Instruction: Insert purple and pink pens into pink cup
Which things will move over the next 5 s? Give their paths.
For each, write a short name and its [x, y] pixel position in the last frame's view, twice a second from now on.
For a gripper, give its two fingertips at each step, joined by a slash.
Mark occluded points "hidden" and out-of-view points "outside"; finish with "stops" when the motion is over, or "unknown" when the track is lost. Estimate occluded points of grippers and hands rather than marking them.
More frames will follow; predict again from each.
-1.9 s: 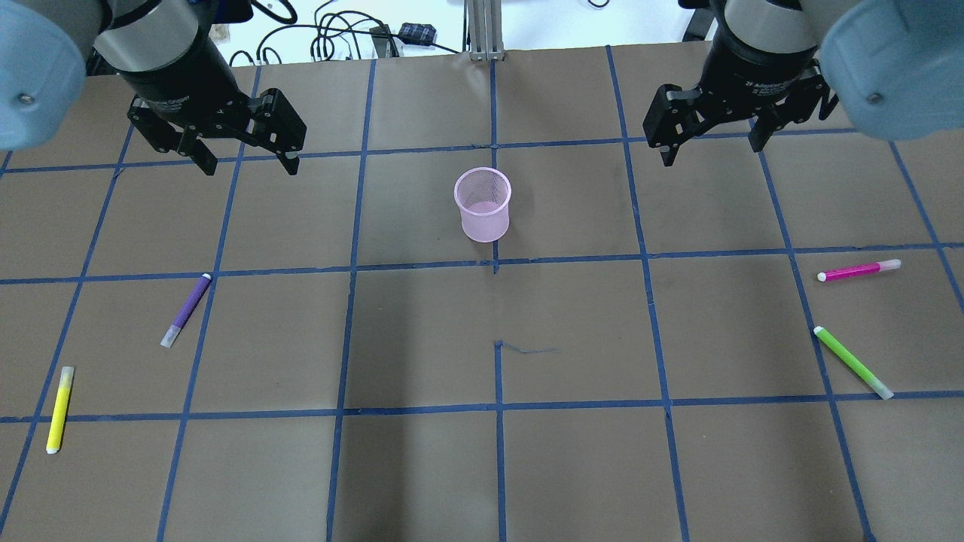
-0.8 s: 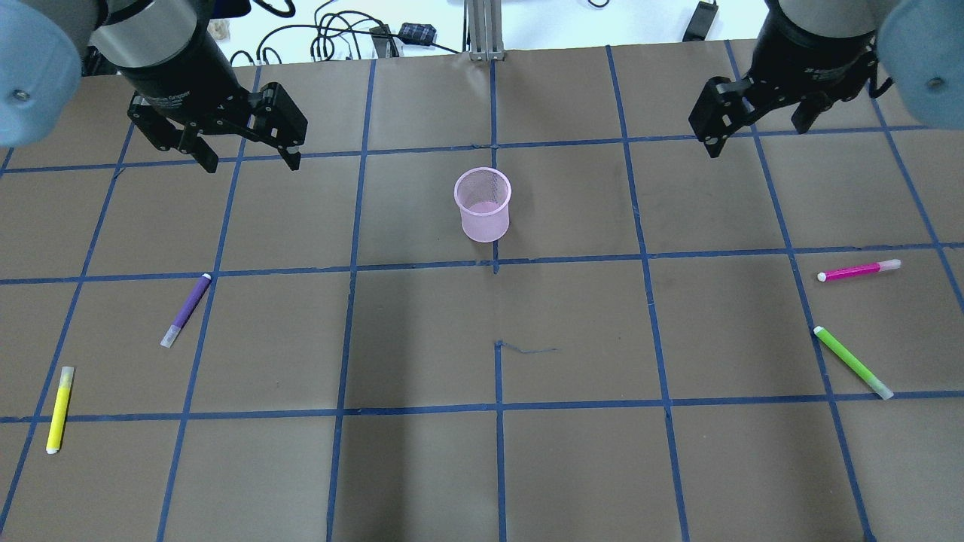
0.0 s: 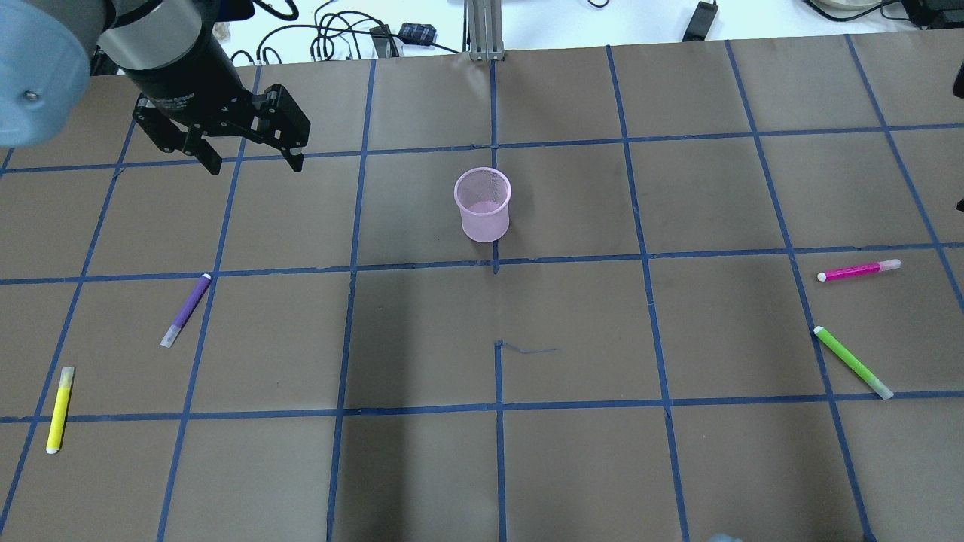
pink pen: [859, 271] [859, 271] [859, 271] [859, 271] [859, 271] [859, 271] [860, 271] [871, 259] [885, 227] [845, 181] [703, 159]
robot's left gripper: [223, 169]/[297, 166] [220, 169]/[294, 165] [230, 172]/[303, 168] [228, 169]/[301, 165] [233, 197]/[296, 203] [186, 232]/[235, 248] [186, 241]/[222, 266] [189, 244]/[224, 268] [180, 259]/[216, 281] [181, 275]/[216, 294] [197, 288]/[215, 297]
robot's right gripper: [960, 208]/outside [947, 236]/[921, 178] [898, 270]/[861, 220] [876, 287]/[843, 240] [864, 292]/[834, 247] [854, 299]/[827, 257] [846, 290]/[831, 266] [847, 276]/[841, 266] [875, 237]/[869, 228] [839, 189]/[833, 179] [683, 165]/[680, 154]

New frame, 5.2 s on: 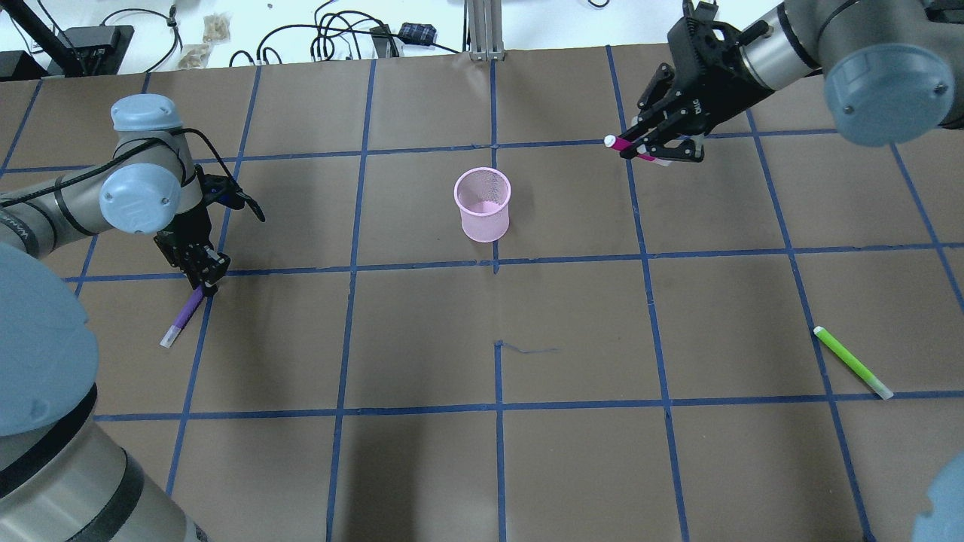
pink pen: [639, 152] [571, 155] [503, 158] [468, 167] [475, 183] [487, 197] stops
purple pen: [185, 310] [183, 304] [182, 298] [182, 292] [190, 285] [201, 281] [207, 278] [213, 272] [252, 250] [332, 211] [428, 168]
robot's left gripper: [201, 290]/[214, 295] [203, 283]/[211, 287] [198, 273]/[206, 276] [197, 269]/[206, 272] [205, 258]/[214, 261] [214, 254]/[222, 257] [218, 251]/[227, 254] [222, 246]/[231, 249] [259, 223]/[268, 226] [336, 177]/[346, 180] [447, 130]/[457, 132]
robot's right gripper: [622, 155]/[620, 144] [487, 138]/[486, 127] [455, 149]/[455, 138] [449, 162]/[448, 152] [446, 168]/[446, 157] [466, 157]/[476, 116] [558, 125]/[579, 86] [666, 168]/[702, 126] [713, 176]/[778, 149] [658, 155]/[735, 142] [635, 130]/[715, 123]

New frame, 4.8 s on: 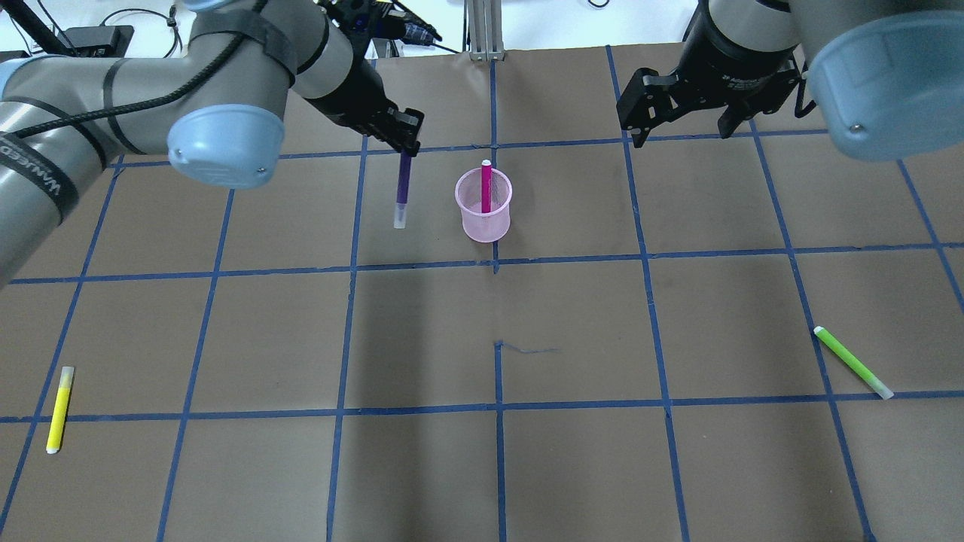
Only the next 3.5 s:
purple pen: [404, 184] [460, 148] [482, 148] [485, 151] [482, 159] [483, 183] [485, 199] [485, 199]
robot's left gripper: [409, 146]/[419, 148] [464, 113]/[474, 115] [482, 113]/[493, 115] [485, 119]/[495, 121] [483, 125]/[493, 128] [469, 129]/[487, 135] [442, 114]/[493, 130] [345, 141]/[402, 153]

